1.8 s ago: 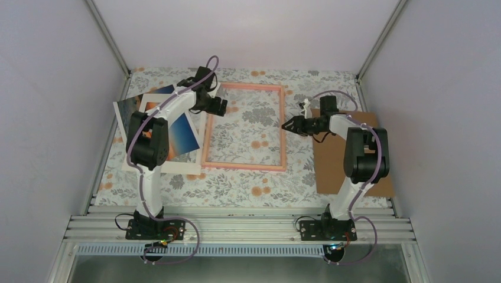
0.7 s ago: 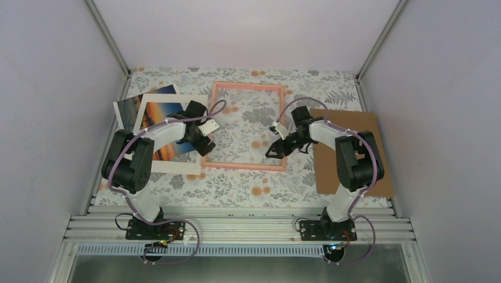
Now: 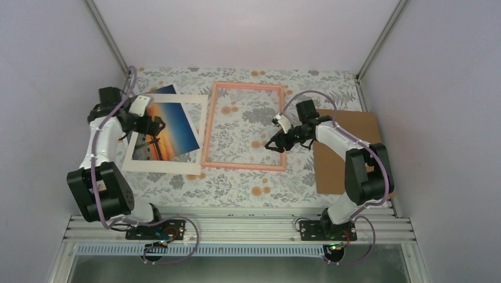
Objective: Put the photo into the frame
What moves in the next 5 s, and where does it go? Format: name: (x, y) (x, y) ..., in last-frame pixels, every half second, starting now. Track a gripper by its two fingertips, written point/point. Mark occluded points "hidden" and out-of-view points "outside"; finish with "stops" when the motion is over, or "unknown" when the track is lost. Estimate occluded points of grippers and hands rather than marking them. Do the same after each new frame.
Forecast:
white mat border: (168, 132) (168, 132) (168, 132) (168, 132) (170, 130) (168, 120) (169, 118) (170, 118) (170, 118) (169, 114) (167, 108)
robot's left gripper: (144, 120)/(165, 125) (118, 155)/(142, 156) (111, 163)/(131, 180) (128, 159)/(137, 181) (143, 159)/(145, 168) (137, 148)/(137, 148) (136, 147)/(136, 148) (137, 146)/(137, 147) (137, 147)/(137, 147) (123, 142)/(128, 156) (119, 133)/(128, 153)
robot's right gripper: (266, 147)/(272, 140) (266, 146)/(272, 139) (266, 145)/(272, 137) (267, 143)/(274, 136) (268, 144)/(275, 137) (269, 144)/(277, 137) (244, 143)/(250, 129) (195, 142)/(196, 126) (186, 136)/(186, 131) (185, 123)/(185, 122) (187, 115)/(187, 114)

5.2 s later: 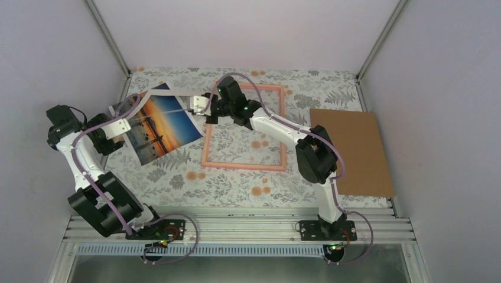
white mat border: (165, 104) (171, 79) (208, 88) (233, 110) (254, 122) (255, 123) (249, 123) stops
robot's left gripper: (112, 122)/(123, 142) (95, 86)/(117, 109) (107, 70)/(132, 91) (130, 72)/(154, 89) (130, 71)/(155, 85) (130, 76)/(155, 88) (134, 77)/(159, 89) (135, 78)/(160, 90) stops
robot's right gripper: (189, 110)/(189, 109) (198, 72)/(198, 71) (224, 45)/(224, 45) (240, 64)/(240, 64) (277, 73)/(277, 74) (286, 76)/(286, 76) (278, 84)/(278, 85) (274, 81)/(274, 81) (270, 83)/(270, 83) (269, 86)/(269, 87) (264, 83)/(270, 89)

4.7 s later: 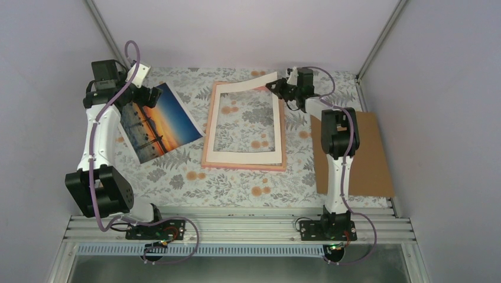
sunset photo: (155, 122) (155, 122) (155, 122) (155, 122) (155, 122) (155, 122) (155, 122) (155, 122) (154, 121) (152, 118) (158, 99)
robot's left gripper: (138, 80)/(162, 92) (138, 79)/(161, 91) (138, 79)/(161, 91) (138, 79)/(162, 91) (139, 79)/(162, 92) (138, 79)/(161, 92) (141, 80)/(164, 94) (184, 109)/(196, 129) (173, 125)/(184, 145) (171, 136)/(175, 145) (169, 106)/(170, 107)
robot's right gripper: (266, 85)/(268, 87) (262, 84)/(270, 92) (255, 86)/(270, 95) (258, 87)/(275, 94) (261, 88)/(279, 95) (265, 88)/(283, 94) (266, 85)/(283, 89) (264, 106)/(276, 97) (267, 123)/(278, 113) (267, 119)/(280, 108) (266, 112)/(276, 93)

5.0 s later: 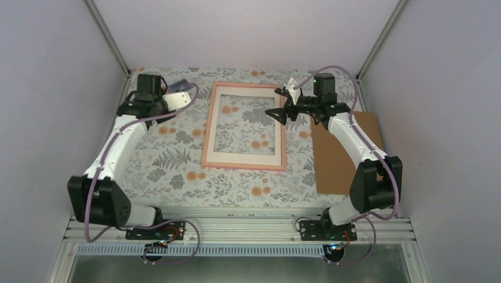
sunset photo: (159, 97) (185, 92) (200, 99) (202, 105) (207, 112) (220, 125) (234, 125) (239, 121) (244, 120) (246, 124) (246, 124)
robot's left gripper: (169, 104)/(169, 104) (164, 84)/(164, 85) (169, 92)/(169, 93) (171, 98)/(171, 98) (166, 73)/(176, 101) (145, 55)/(172, 78) (164, 105)/(184, 114) (174, 113)/(191, 117) (176, 113)/(192, 116) stops
robot's right gripper: (265, 112)/(275, 92) (240, 105)/(244, 77) (229, 110)/(233, 83) (224, 105)/(226, 95) (222, 114)/(222, 114) (243, 109)/(243, 110) (262, 106)/(262, 106) (266, 105)/(266, 105) (271, 106)/(272, 106) (277, 112)/(277, 112) (273, 111)/(274, 111)

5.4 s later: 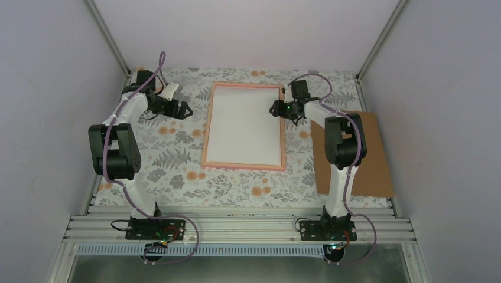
sunset photo: (246, 125) (246, 125) (246, 125) (246, 125) (244, 125) (232, 123) stops
pink wooden picture frame: (246, 125) (246, 125) (246, 125) (246, 125) (244, 125) (232, 123) stops
robot's left gripper: (175, 110)/(192, 113) (178, 100)/(195, 109) (240, 96)/(250, 116) (296, 115)/(301, 136) (283, 124)/(289, 144) (271, 118)/(281, 136) (289, 119)/(301, 133) (297, 131)/(308, 144) (298, 135)/(309, 147) (299, 136)/(310, 148) (298, 139)/(309, 150)
robot's right gripper: (271, 110)/(281, 113) (268, 105)/(286, 104) (307, 116)/(324, 115) (340, 141)/(359, 144) (334, 150)/(352, 154) (311, 141)/(328, 142) (325, 133)/(343, 135) (358, 144)/(379, 147) stops

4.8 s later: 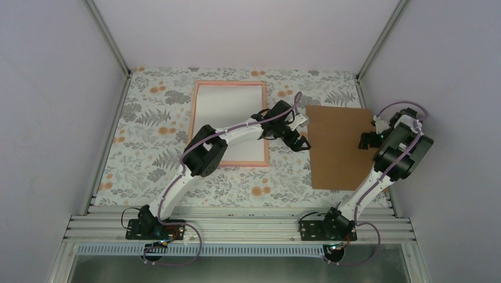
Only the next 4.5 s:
brown backing board: (344, 148) (344, 147) (343, 147) (343, 147) (338, 146) (334, 146) (334, 148) (334, 148) (332, 147) (326, 146)
robot's left gripper: (299, 137)/(310, 148) (298, 141)/(309, 152) (299, 142)/(309, 152) (299, 142)/(309, 152) (299, 142)/(309, 152) (294, 142)/(306, 149) (288, 139)/(303, 140) (289, 138)/(304, 140) (290, 139)/(305, 140) (297, 137)/(310, 137)
robot's right gripper: (360, 147)/(381, 149) (358, 142)/(372, 145) (363, 139)/(384, 142) (358, 144)/(378, 147) (360, 141)/(371, 144) (356, 143)/(368, 146) (353, 146)/(367, 150) (357, 145)/(373, 149) (354, 146)/(368, 150) (348, 144)/(361, 148)

